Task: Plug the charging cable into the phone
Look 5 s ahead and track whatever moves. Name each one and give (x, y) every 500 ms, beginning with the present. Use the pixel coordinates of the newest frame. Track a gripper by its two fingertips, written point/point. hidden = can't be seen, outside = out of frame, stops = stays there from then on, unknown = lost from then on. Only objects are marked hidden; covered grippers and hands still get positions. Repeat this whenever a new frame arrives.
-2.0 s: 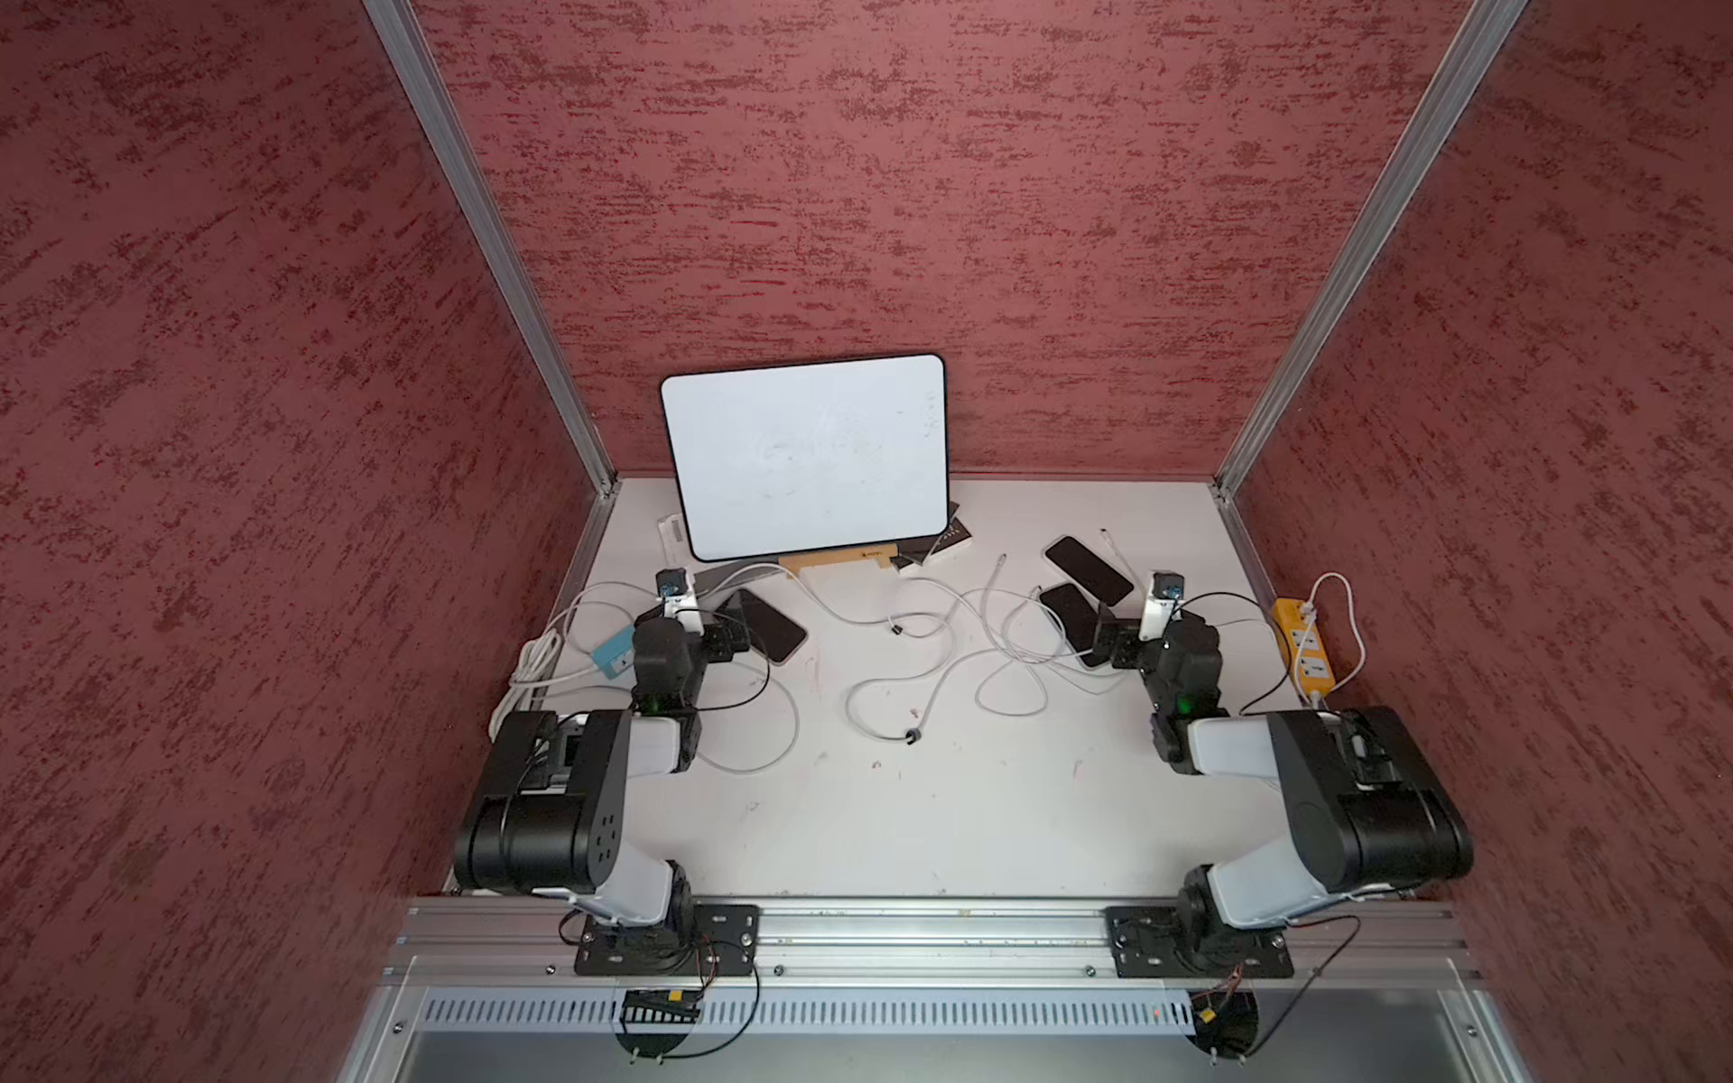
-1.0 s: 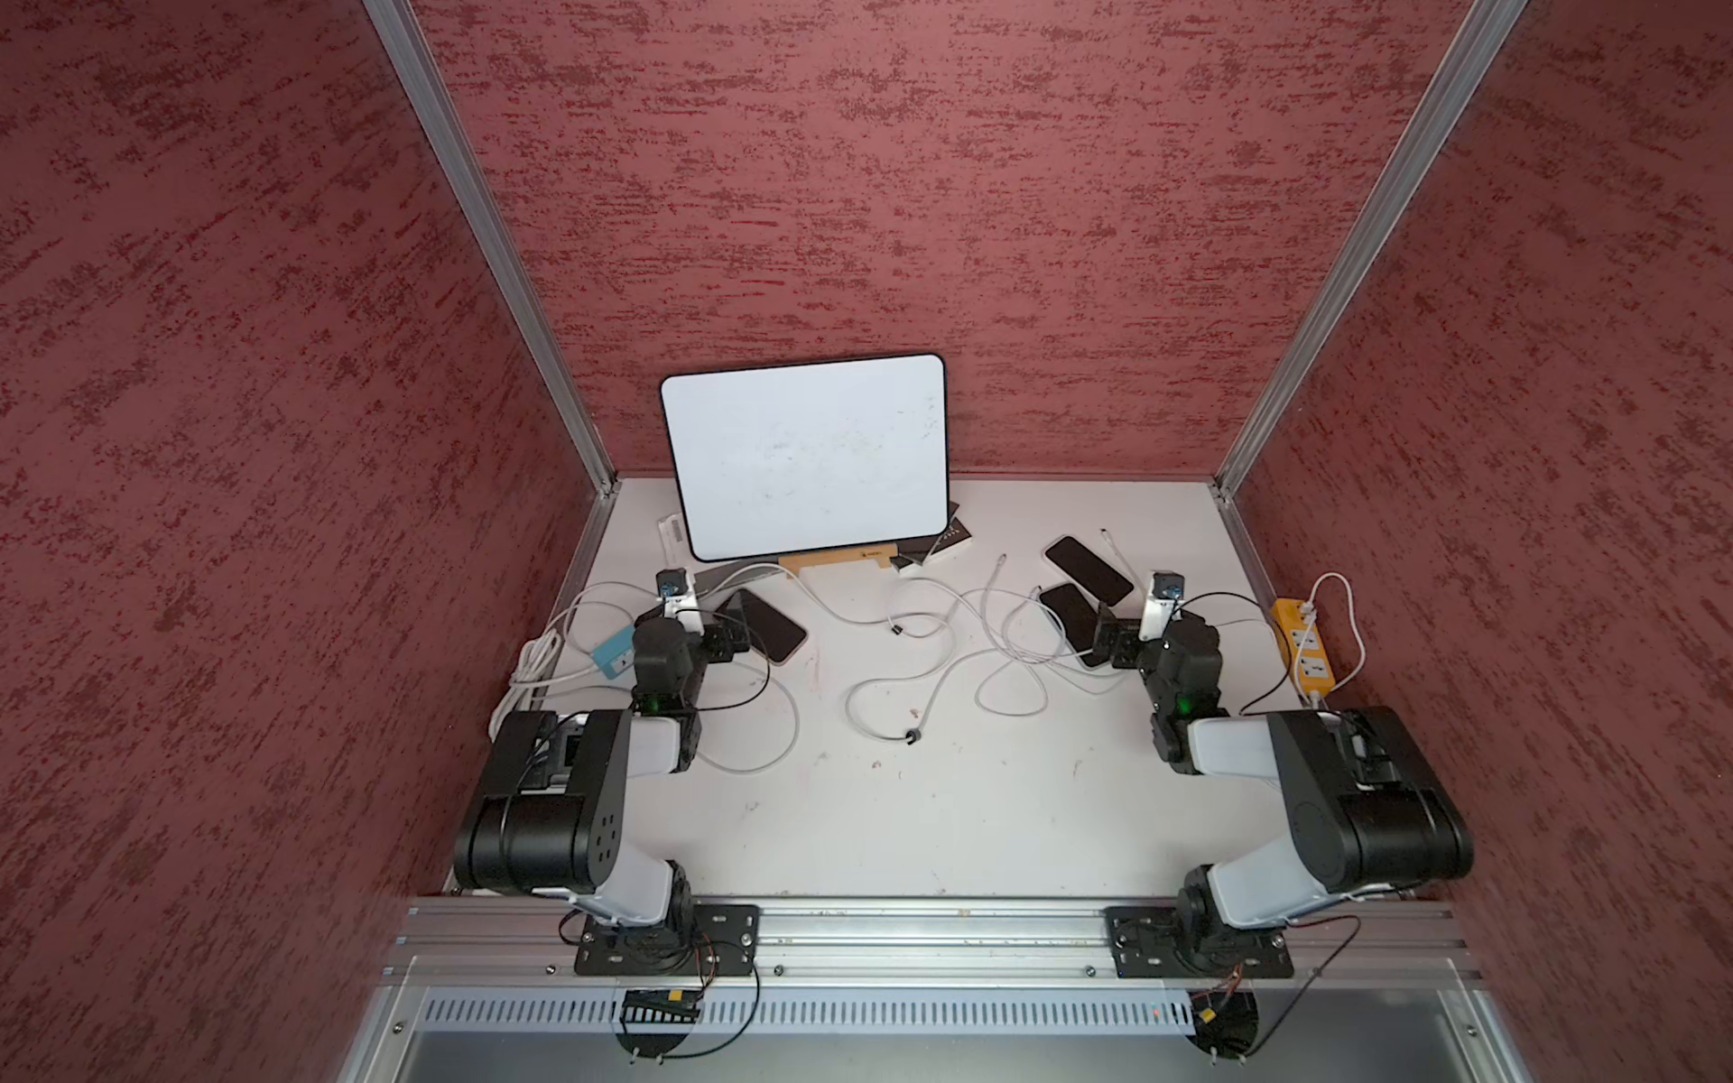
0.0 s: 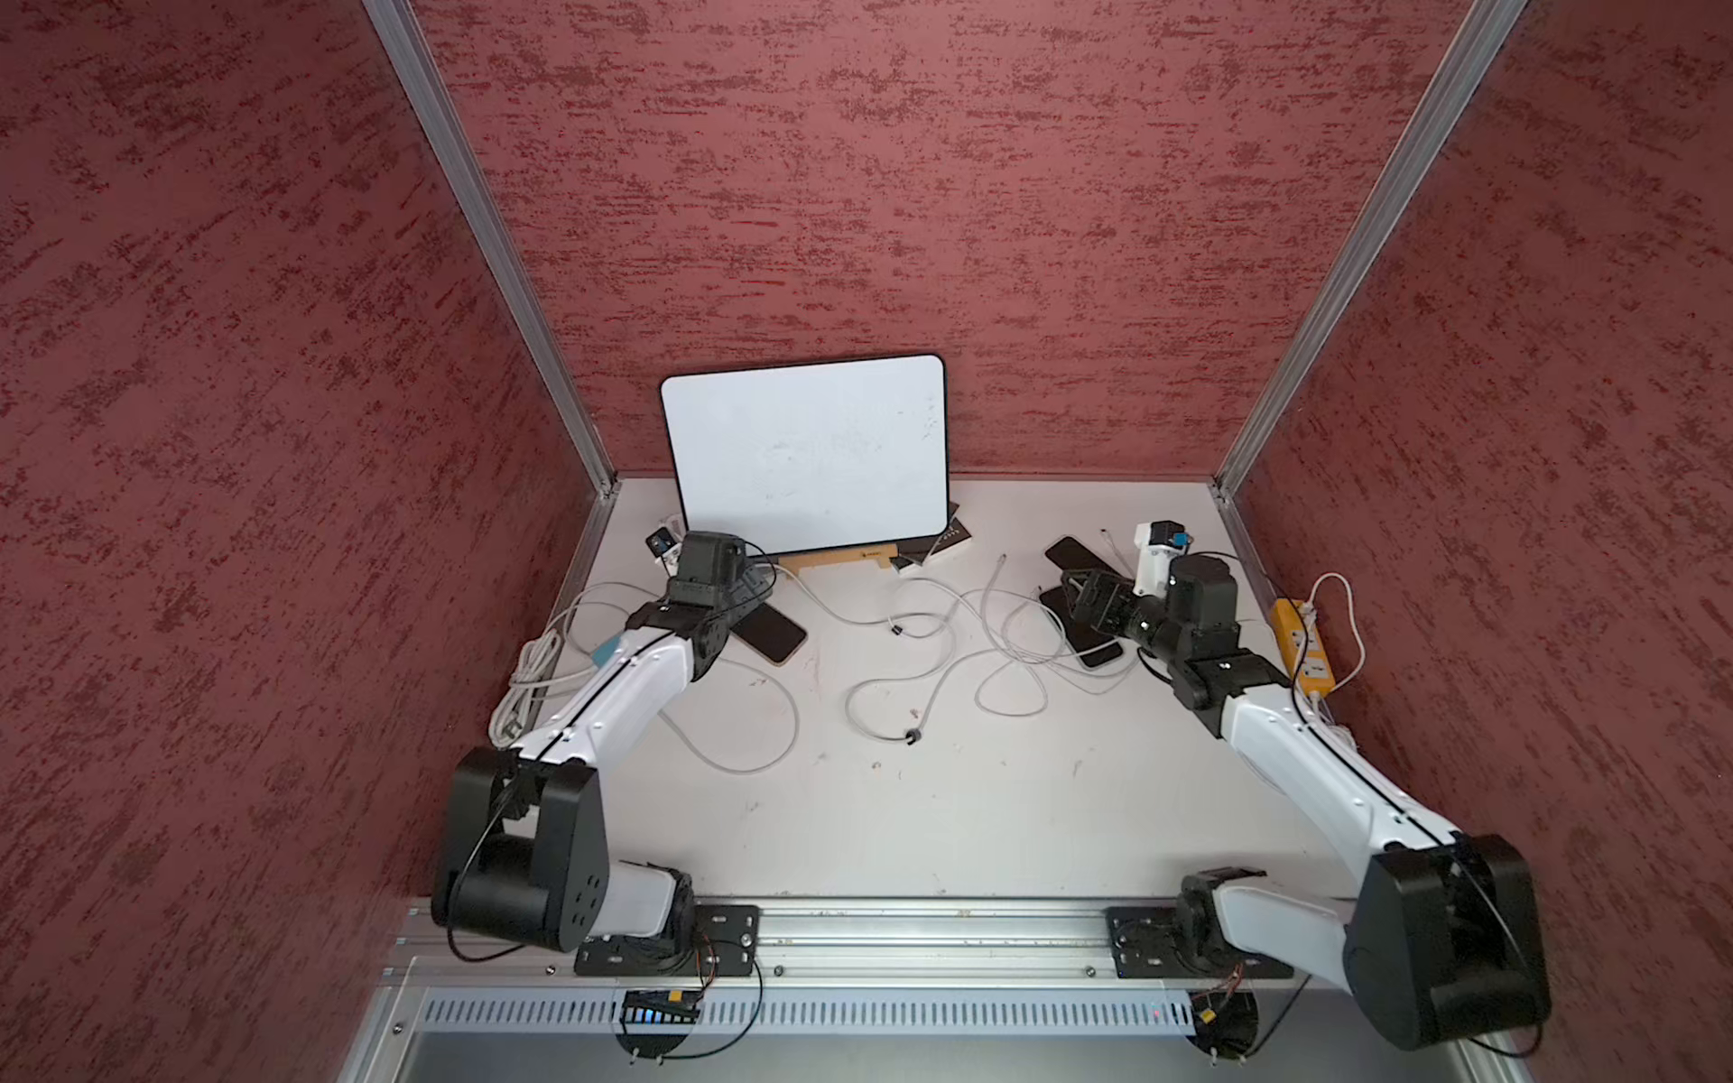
black phone with pink edge: (761, 625) (761, 625) (761, 625) (761, 625) (761, 625) (764, 629) (756, 633) (745, 658) stops
robot's left gripper: (694, 615)/(748, 576) (733, 651)/(785, 615) (731, 641)/(779, 604) (733, 637)/(779, 601) (738, 636)/(774, 607) (739, 654)/(778, 624) (722, 613)/(767, 581) (709, 655)/(754, 624) stops
robot's right gripper: (1060, 576)/(1106, 588) (1033, 602)/(1080, 610) (1022, 609)/(1068, 618) (1016, 613)/(1063, 621) (1013, 614)/(1060, 622) (1005, 619)/(1051, 626) (955, 620)/(994, 619) (950, 572)/(978, 574) (980, 565)/(1006, 568) (991, 569)/(1012, 572) (995, 564)/(1013, 565)

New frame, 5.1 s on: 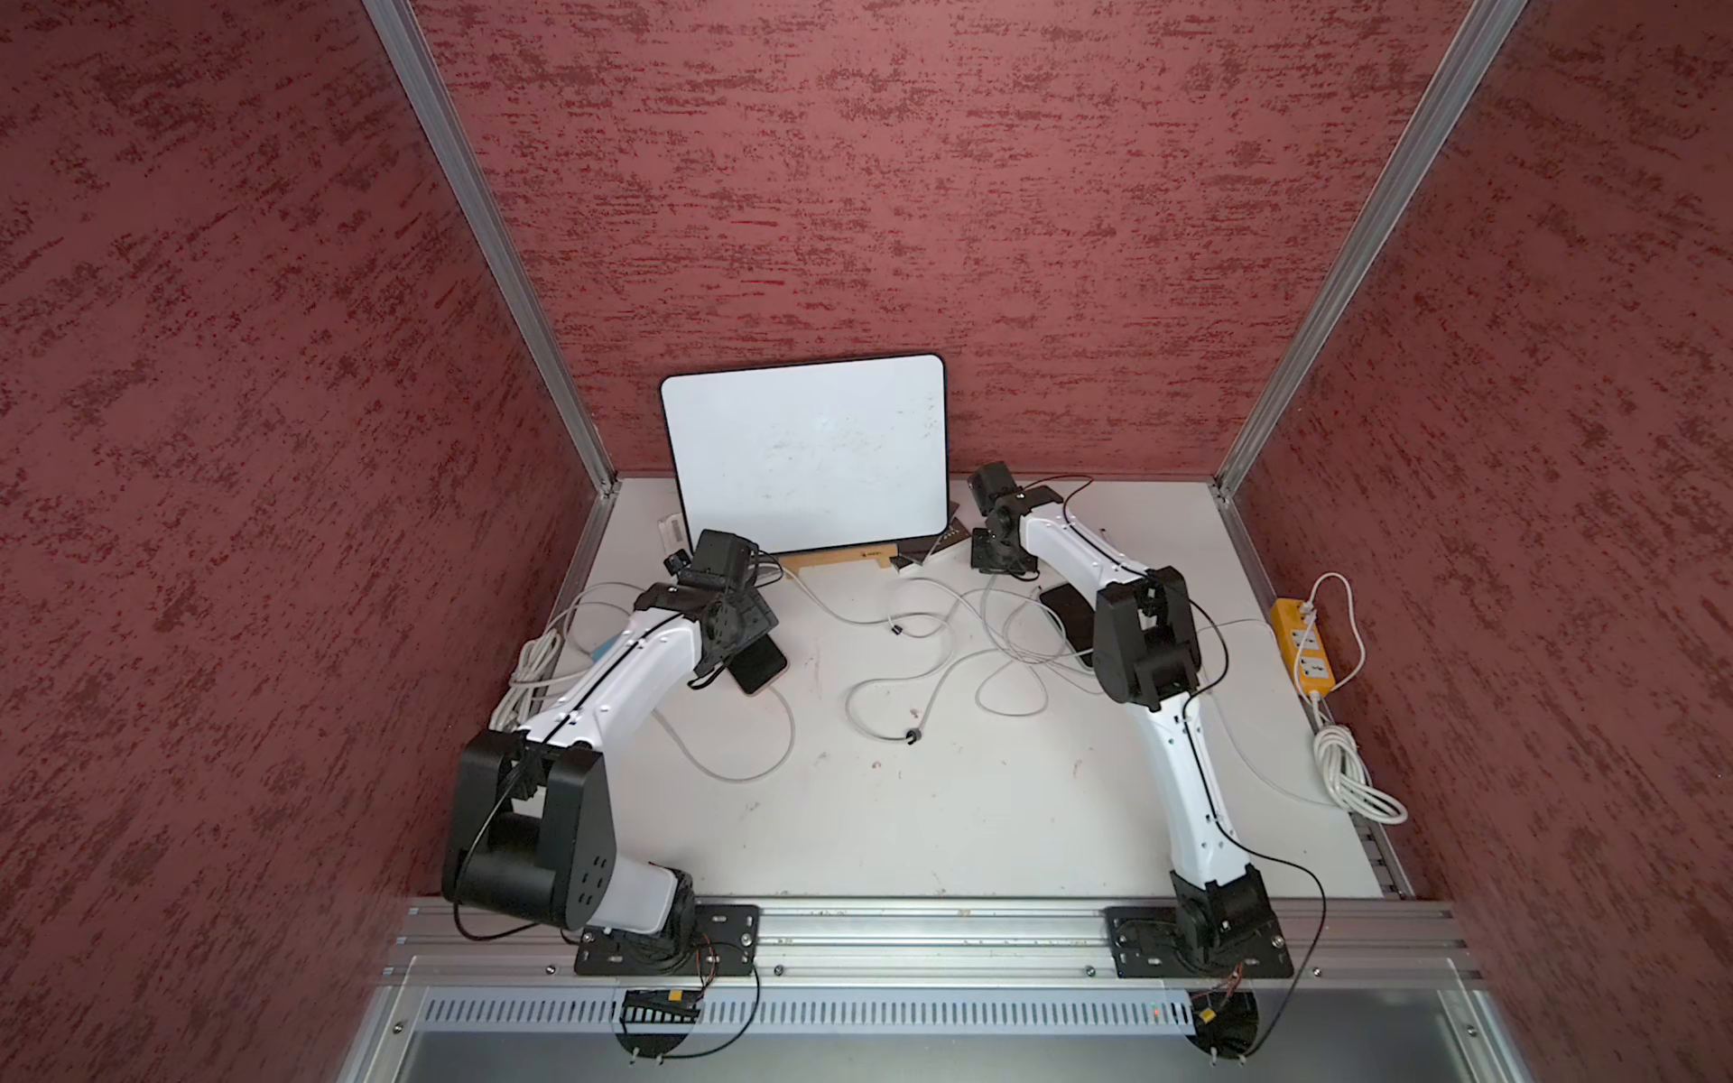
black phone with pink edge: (745, 653) (745, 653) (749, 647) (763, 629) (774, 619) (774, 625) (774, 625) (773, 628) (770, 632) stops
white charging cable: (1029, 642) (1029, 642) (1026, 641) (1003, 664) (965, 700) (948, 696) stops
robot's left gripper: (712, 649)/(757, 618) (712, 649)/(757, 618) (715, 650)/(760, 618) (732, 607)/(775, 574) (750, 612)/(794, 580) (744, 615)/(788, 583) (743, 616)/(787, 583) (742, 620)/(785, 587) (742, 623)/(785, 589) (737, 625)/(779, 592) (726, 628)/(769, 594)
robot's right gripper: (996, 564)/(1011, 565) (999, 562)/(1009, 563) (990, 566)/(994, 567) (909, 574)/(910, 573) (844, 692)/(845, 690) (808, 694)/(809, 693) (805, 681)/(806, 680) (805, 679)/(806, 678) (803, 677)/(805, 676) (798, 674)/(800, 673) (789, 669)/(794, 668)

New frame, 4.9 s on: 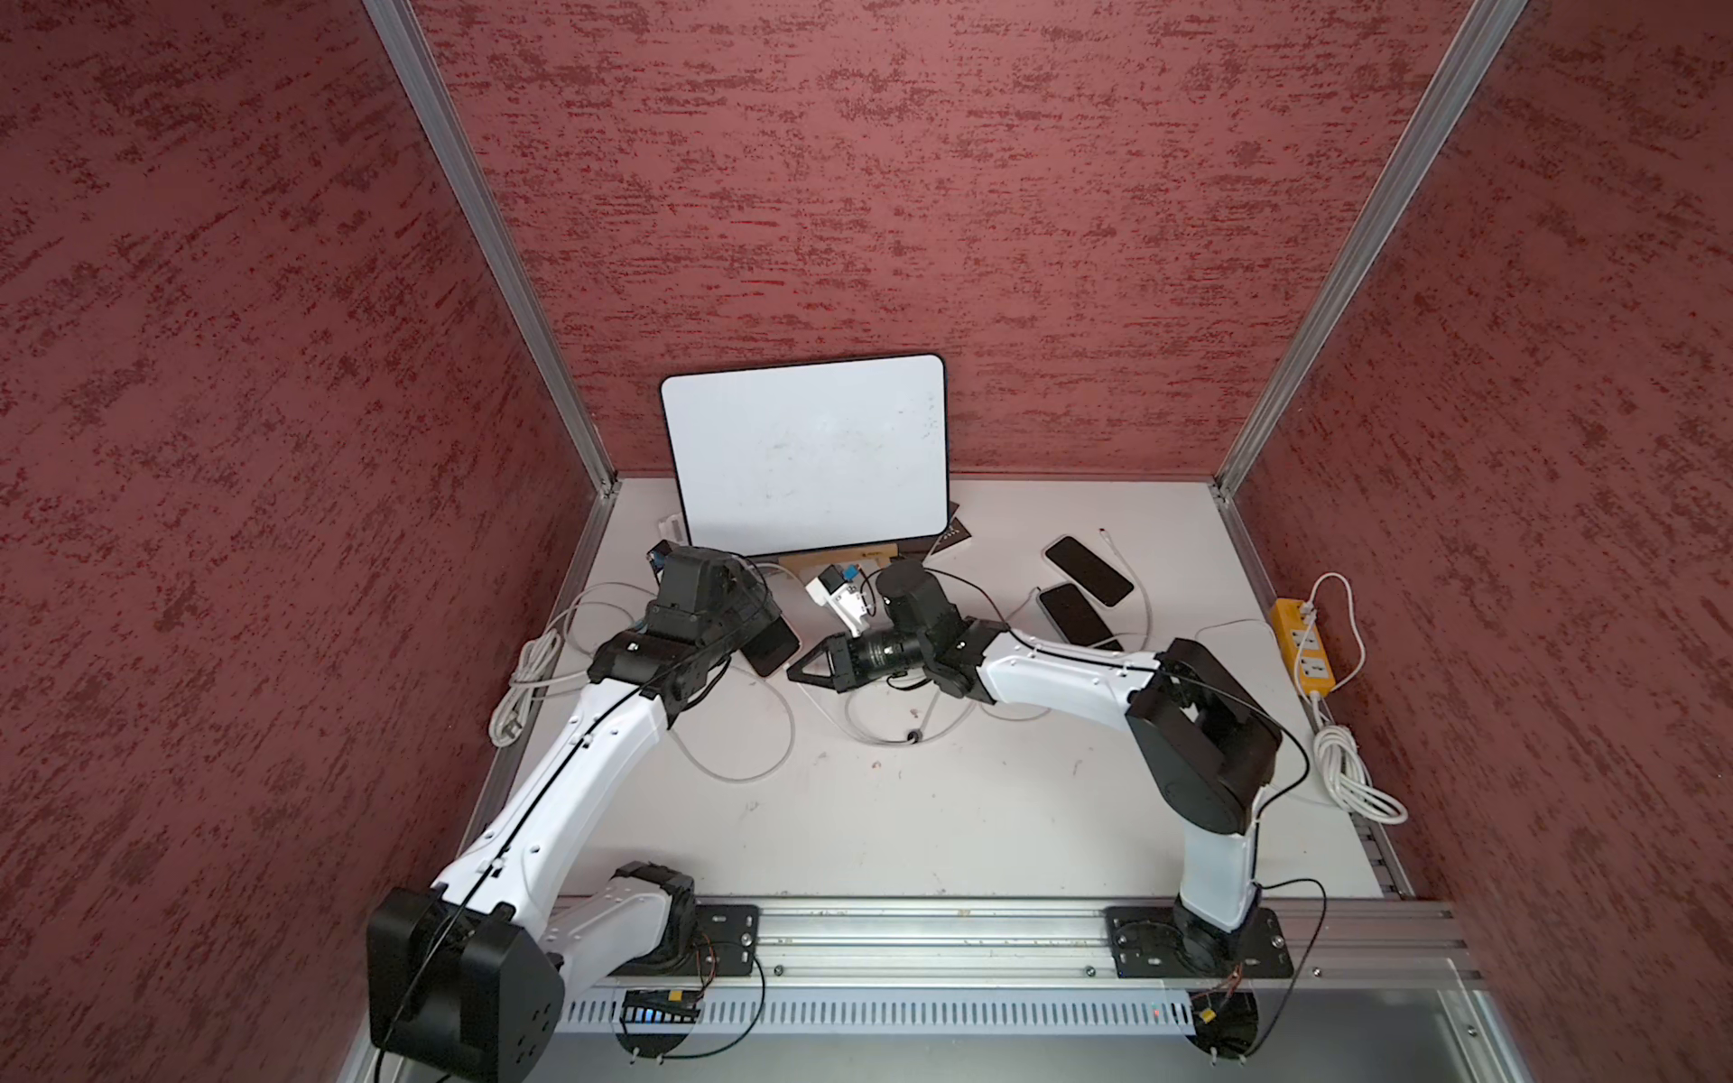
black phone with white edge: (1080, 625) (1080, 625) (1080, 625) (1080, 625) (1080, 625) (1080, 625) (1080, 625) (1047, 613) (991, 591) (934, 602) (917, 617)
robot's left gripper: (727, 627)/(770, 593) (727, 650)/(767, 613) (743, 648)/(783, 616) (740, 660)/(788, 624) (727, 660)/(783, 620) (745, 679)/(800, 640) (745, 680)/(801, 643) (748, 682)/(803, 644) (767, 666)/(814, 632) (829, 588)/(872, 565) (859, 585)/(899, 566)
robot's right gripper: (790, 669)/(792, 669) (827, 661)/(844, 654) (901, 639)/(927, 635) (952, 628)/(992, 627) (1012, 583)/(1069, 583) (1044, 610)/(1102, 604) (1051, 621)/(1107, 616) (1049, 619)/(1093, 618) (978, 579)/(1017, 570) (907, 609)/(937, 592) (893, 622)/(920, 604)

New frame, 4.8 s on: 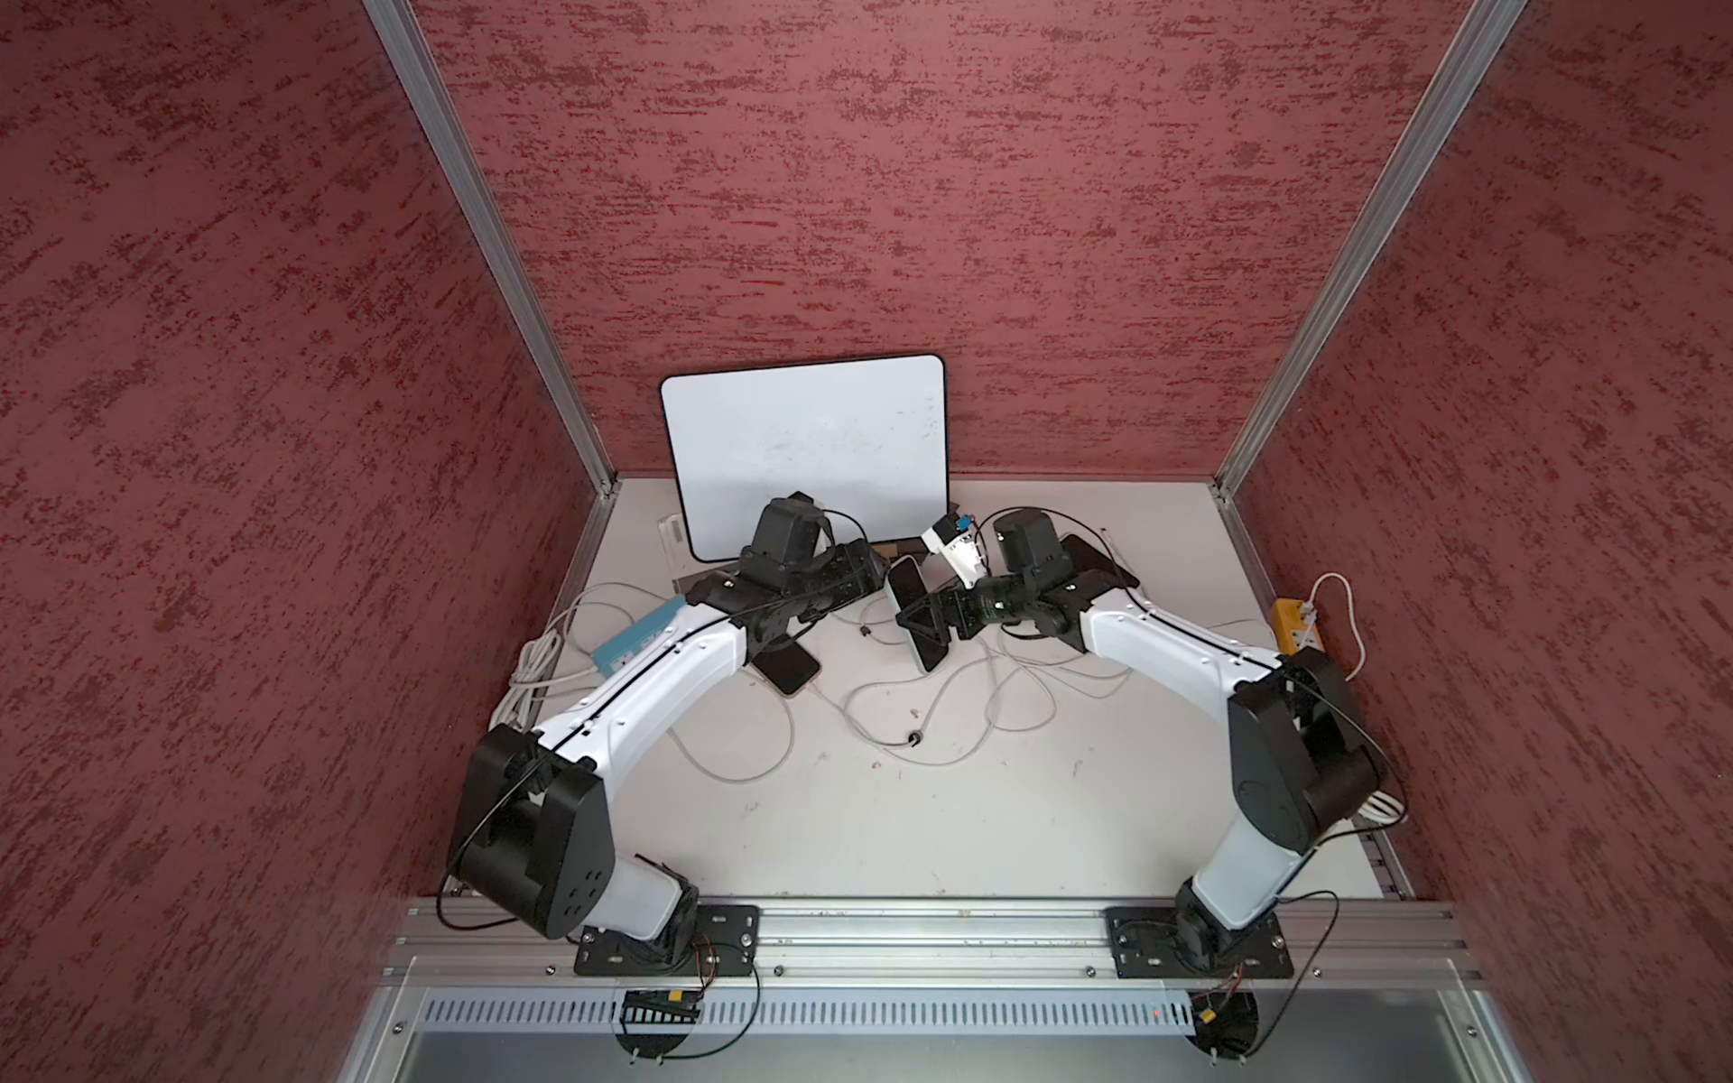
black phone with white edge: (918, 615) (915, 620) (915, 622) (902, 615) (799, 644) (799, 648) (799, 650) (799, 650) (799, 651) (799, 653) (812, 639)
robot's left gripper: (848, 585)/(888, 565) (873, 592)/(909, 577) (895, 595)/(904, 592) (874, 585)/(880, 583) (779, 616)/(784, 612) (778, 621)/(784, 618) (778, 621)/(783, 618) (778, 623)/(783, 620) (779, 624)/(784, 621) (779, 625)/(784, 621) (794, 612)/(799, 609)
robot's right gripper: (897, 620)/(924, 602) (892, 625)/(918, 608) (890, 629)/(915, 612) (882, 619)/(909, 599) (975, 591)/(1015, 597) (995, 595)/(1031, 599) (1006, 602)/(1037, 606) (1012, 601)/(1030, 603) (1017, 597)/(1032, 599) (1021, 596)/(1025, 597) (974, 582)/(977, 582)

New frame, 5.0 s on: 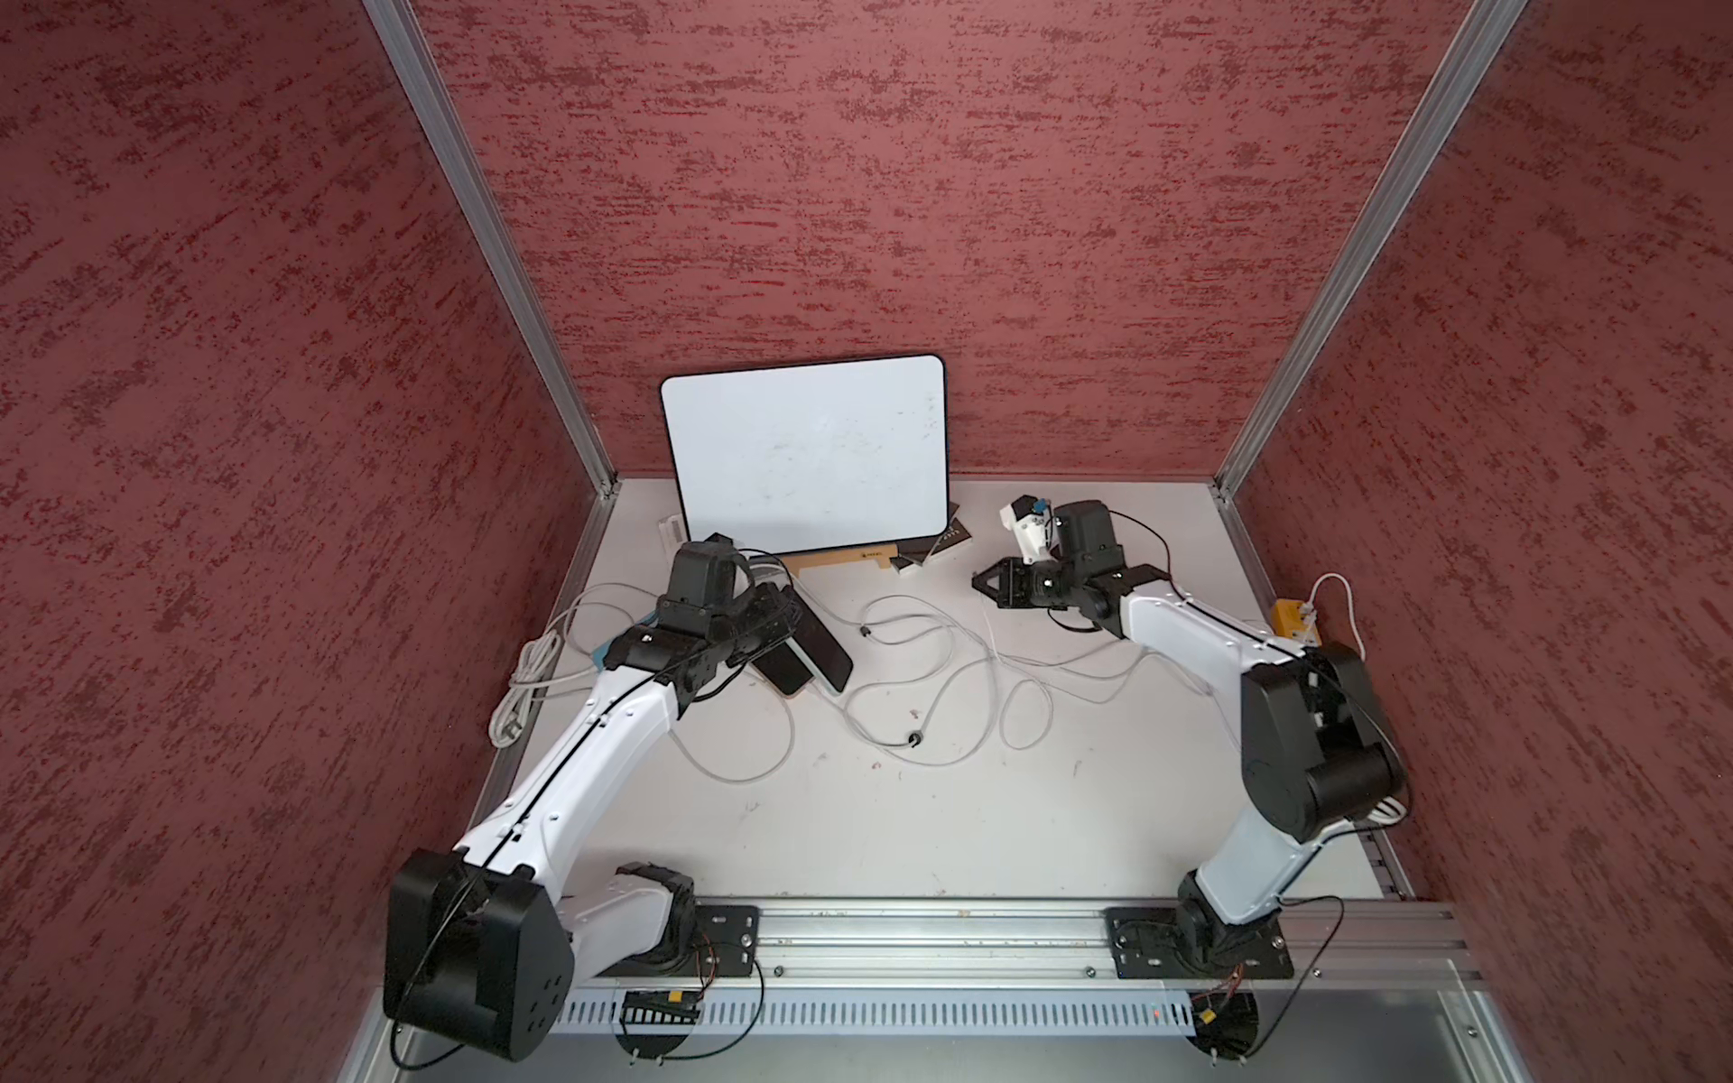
black phone with white edge: (812, 639) (837, 587) (855, 575) (863, 576) (869, 579) (869, 579) (875, 585) (867, 573) (859, 562) stops
robot's left gripper: (794, 612)/(799, 609) (821, 544)/(826, 543) (834, 546)/(837, 548) (840, 540)/(842, 542) (846, 545)/(848, 547) (848, 544)/(849, 545) (854, 550)/(856, 550) (853, 550)/(854, 550) (835, 515)/(835, 513) stops
robot's right gripper: (974, 582)/(977, 582) (929, 620)/(930, 619) (919, 650)/(918, 648) (914, 649)/(913, 647) (909, 650)/(908, 648) (909, 651)/(908, 648) (908, 644)/(907, 642) (905, 642)/(904, 639) (905, 648)/(905, 646) (903, 638)/(903, 637) (896, 624)/(896, 624)

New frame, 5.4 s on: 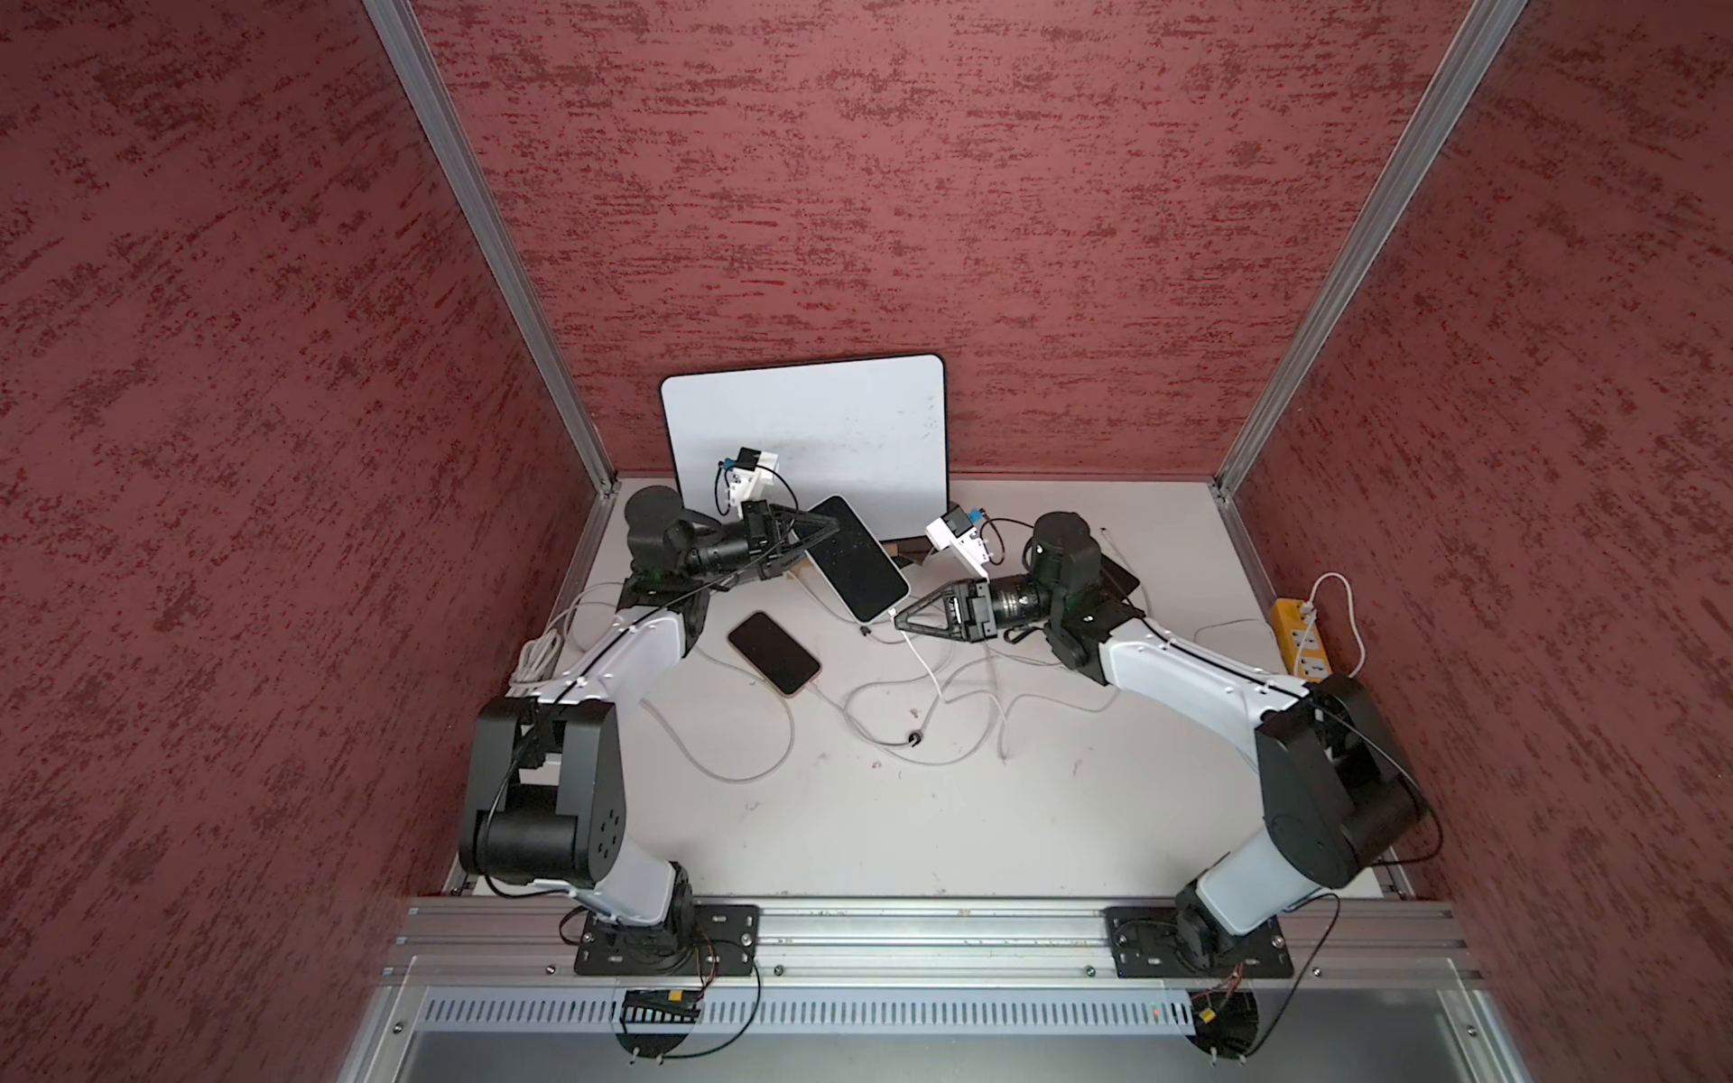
black phone with white edge: (853, 558) (853, 560) (853, 559) (853, 558) (854, 559) (855, 563) (864, 590) (883, 637) (889, 658) stops
white charging cable: (1015, 696) (1015, 696) (1014, 696) (1013, 696) (1013, 696) (1015, 696) (1020, 703) (1028, 719) stops
robot's left gripper: (837, 527)/(837, 524) (838, 528)/(838, 525) (840, 530)/(840, 527) (842, 530)/(842, 528) (843, 526)/(844, 524) (841, 522)/(842, 519) (843, 547)/(844, 543) (878, 622)/(881, 618) (853, 631)/(881, 605) (825, 624)/(865, 602) (832, 679)/(874, 661)
robot's right gripper: (896, 620)/(896, 620) (895, 622)/(895, 621) (893, 622)/(893, 622) (890, 622)/(890, 623) (888, 612)/(888, 612) (886, 607)/(886, 608) (929, 584)/(934, 584) (970, 616)/(1003, 622) (1025, 598)/(1072, 604) (1047, 543)/(1099, 539) (1047, 548)/(1096, 532)

